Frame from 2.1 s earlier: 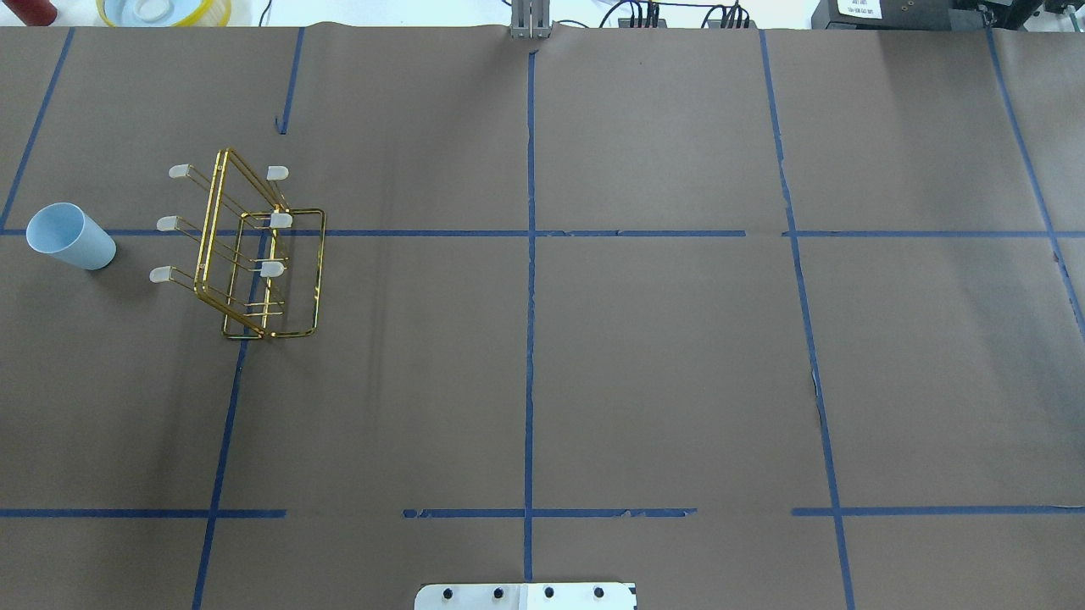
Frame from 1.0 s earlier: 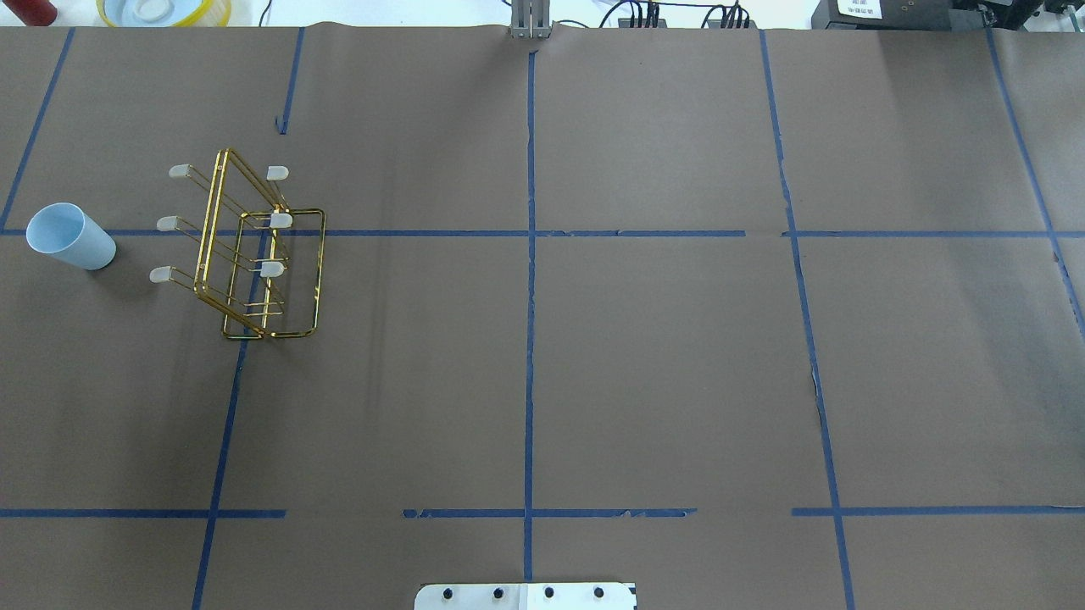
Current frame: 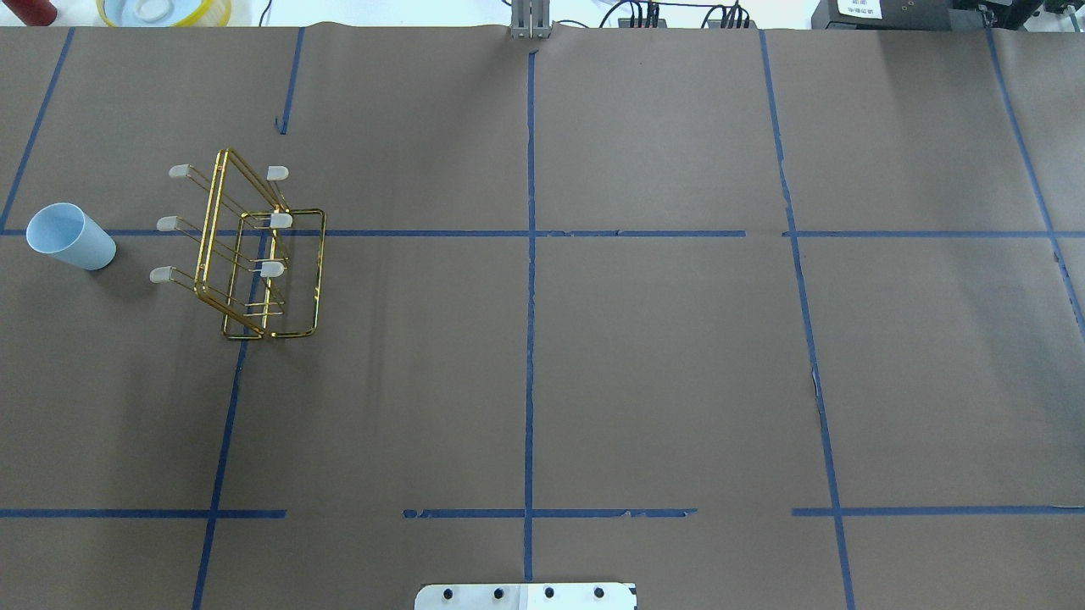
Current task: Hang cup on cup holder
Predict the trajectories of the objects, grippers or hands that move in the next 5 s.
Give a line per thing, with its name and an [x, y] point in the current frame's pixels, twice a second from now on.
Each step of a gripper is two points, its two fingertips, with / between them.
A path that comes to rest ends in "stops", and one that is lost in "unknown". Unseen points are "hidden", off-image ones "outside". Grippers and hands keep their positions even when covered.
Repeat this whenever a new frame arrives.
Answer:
robot's left gripper: outside outside/[18, 229] [15, 276]/[83, 259] [26, 288]/[87, 264] [4, 265]/[65, 239] [7, 262]/[71, 240] [31, 262]/[94, 241] [40, 260]/[102, 239] [51, 259]/[111, 237] [49, 265]/[109, 244] [45, 256]/[104, 233]

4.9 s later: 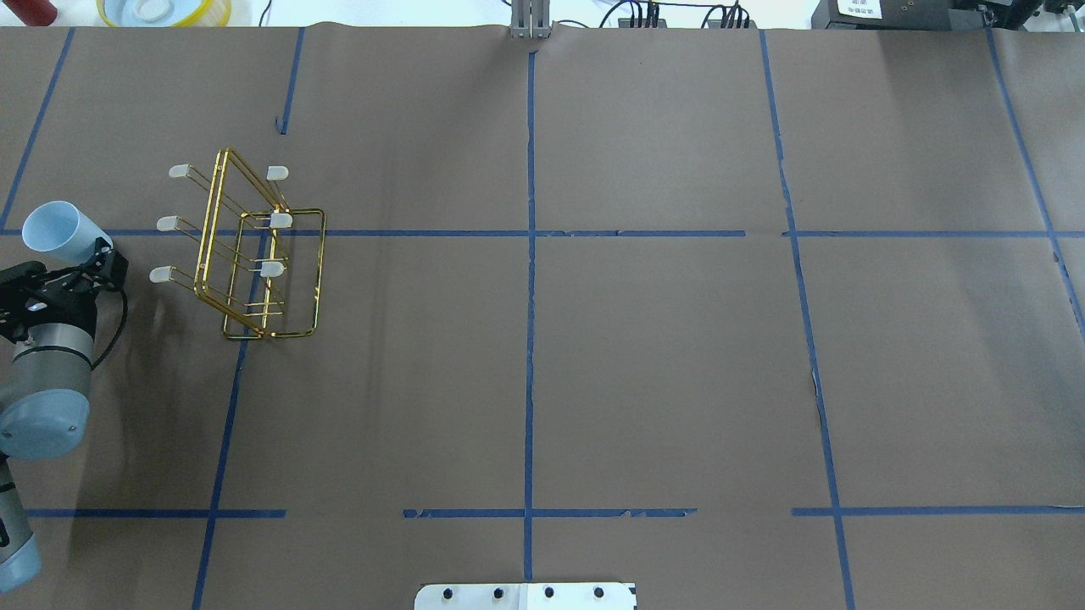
light blue cup: [66, 234] [66, 234] [62, 234] [55, 229] [34, 209] [14, 183] [11, 152] [9, 132] [22, 155] [22, 187] [15, 217]
robot's left gripper: [44, 260]/[104, 238] [48, 248]/[107, 225] [48, 243]/[106, 220] [43, 240]/[99, 218] [43, 214]/[87, 197] [16, 193]/[60, 176] [1, 139]/[25, 113] [8, 128]/outside [45, 155]/outside [53, 193]/outside [59, 218]/outside

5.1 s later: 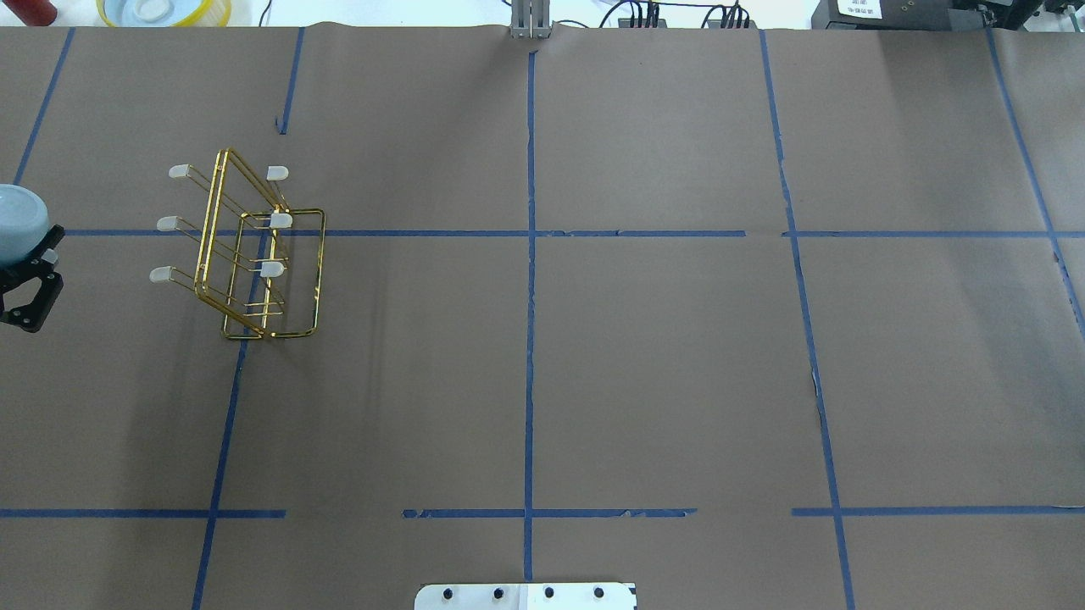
light blue cup: [14, 225] [16, 248] [44, 251] [77, 256] [107, 260] [120, 263] [122, 255] [139, 247] [144, 247] [148, 250] [166, 266]
robot's left gripper: [59, 223]/outside [51, 240]/outside [78, 232]/[18, 226] [113, 236]/[56, 233] [146, 241]/[91, 238] [155, 243]/[101, 240] [154, 233]/[99, 229] [174, 228]/[119, 224] [177, 229]/[123, 224] [181, 228]/[126, 223] [184, 220]/[108, 212]

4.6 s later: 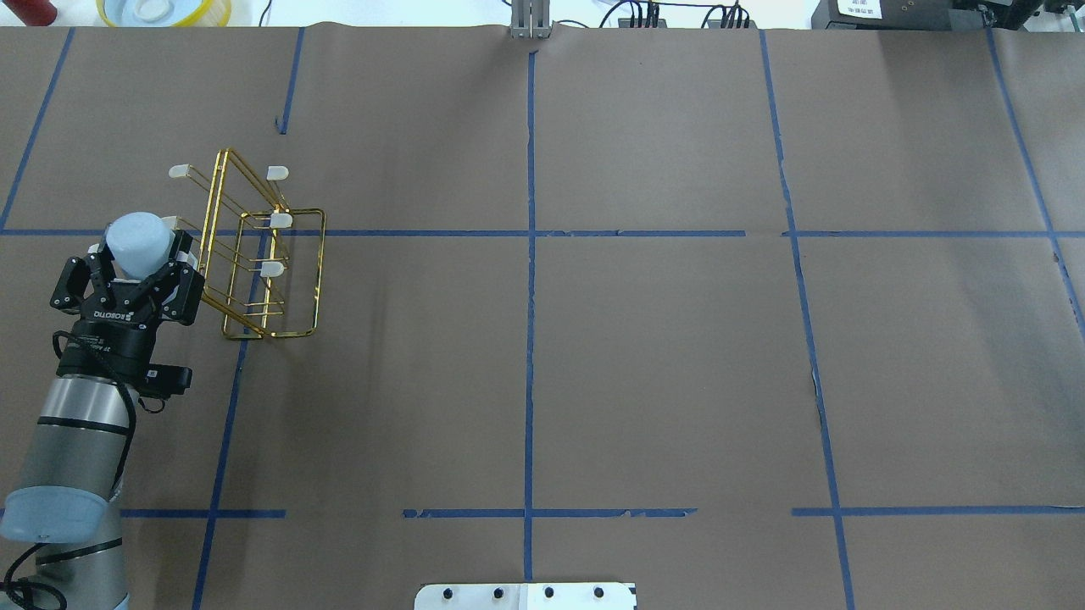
light blue cup: [149, 251] [170, 269] [183, 281] stops
robot's left gripper: [183, 228]/[122, 222] [183, 218]/[108, 210] [160, 203]/[75, 183] [145, 228]/[55, 185] [119, 235]/[49, 175] [77, 225]/[31, 165] outside outside outside outside outside

